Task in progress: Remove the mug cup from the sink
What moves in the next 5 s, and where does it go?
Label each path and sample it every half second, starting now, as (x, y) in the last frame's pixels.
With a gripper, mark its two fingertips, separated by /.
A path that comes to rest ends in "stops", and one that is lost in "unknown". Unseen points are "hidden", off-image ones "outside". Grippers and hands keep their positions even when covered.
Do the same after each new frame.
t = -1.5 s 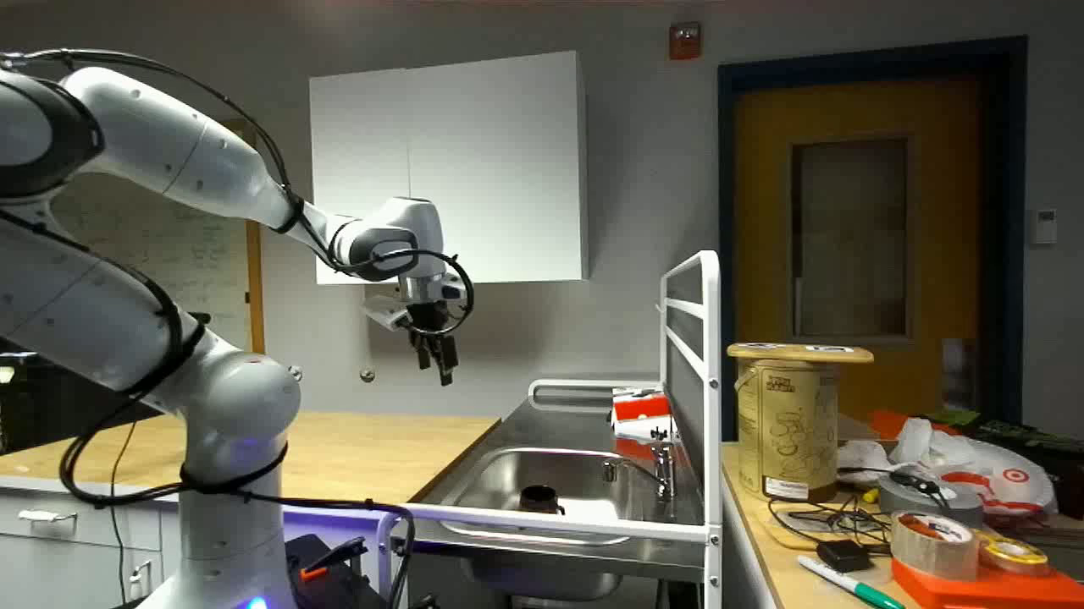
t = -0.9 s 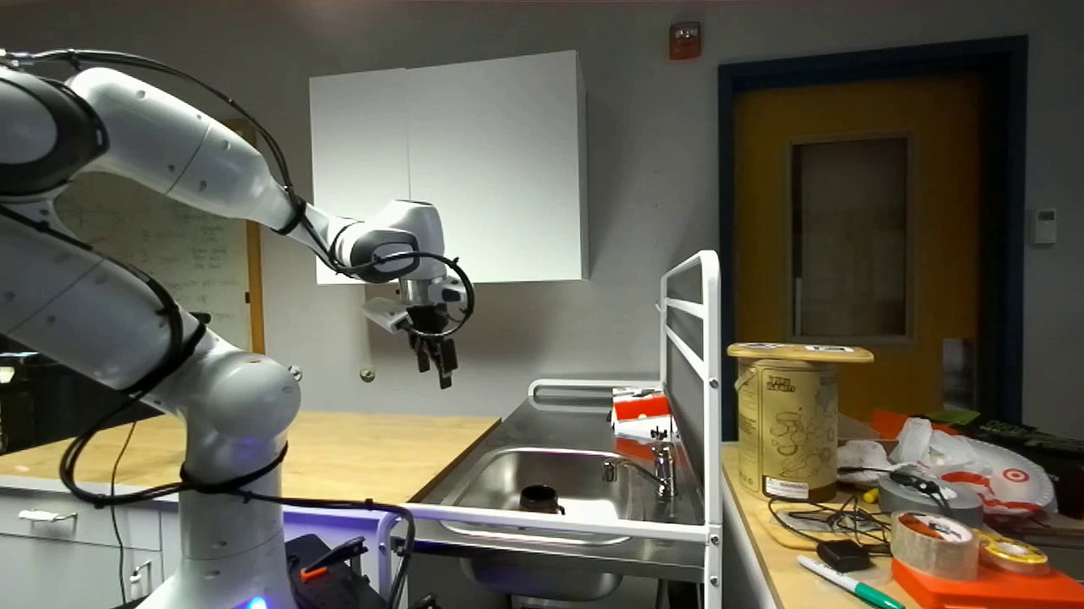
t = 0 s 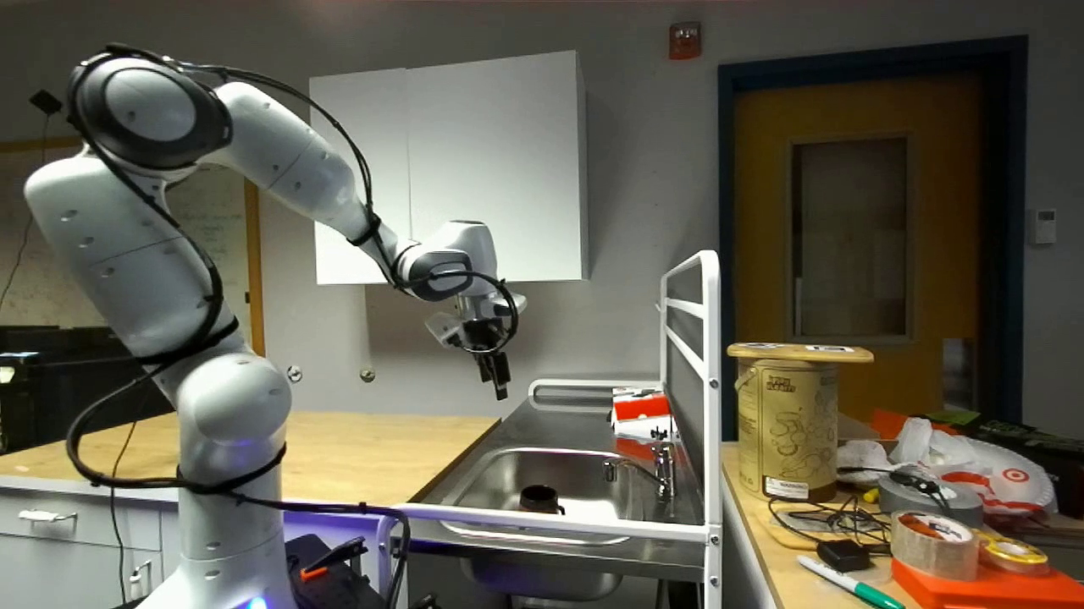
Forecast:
gripper: (501, 397)/(486, 381) (548, 419)/(534, 404) (560, 444)/(541, 428) (568, 460)/(555, 441) (574, 461)/(575, 441) (574, 464)/(586, 447) (542, 444)/(564, 431) (536, 451)/(564, 441) (542, 473)/(571, 465) (541, 494)/(572, 491) (546, 501)/(569, 501)

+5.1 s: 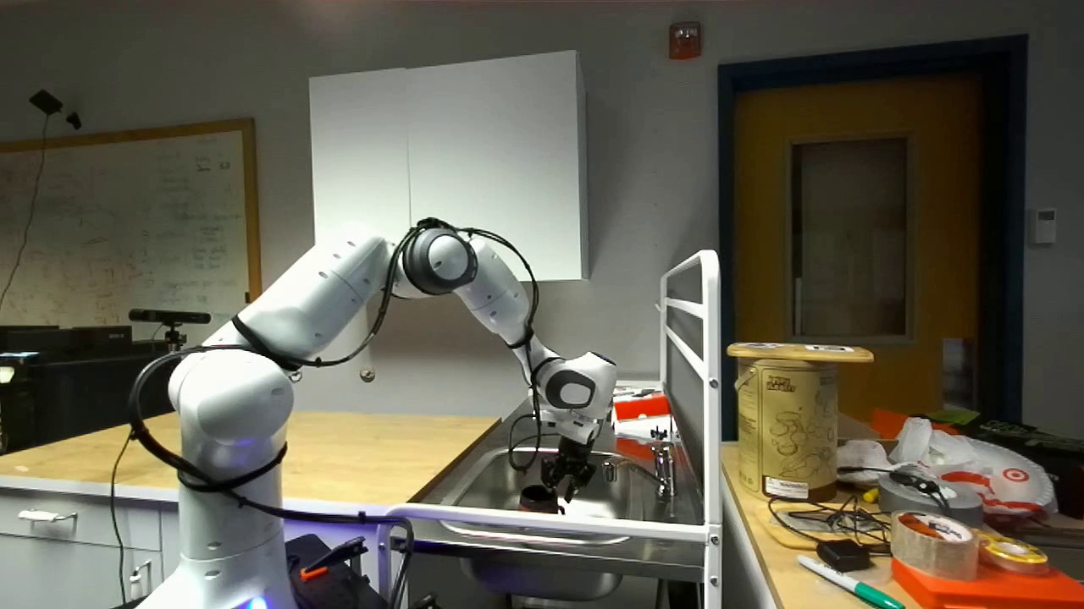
dark red mug: (540, 509) (547, 504) (555, 497) (564, 478) (572, 447) (604, 423) (622, 413) (628, 416) (632, 426) (635, 435) (637, 438)
gripper: (549, 502)/(567, 503) (561, 499)/(564, 499) (569, 490)/(572, 490) (578, 467)/(581, 467) (582, 432)/(585, 431) (614, 406)/(616, 404) (638, 390)/(640, 389) (637, 397)/(640, 396) (645, 412)/(648, 411) stops

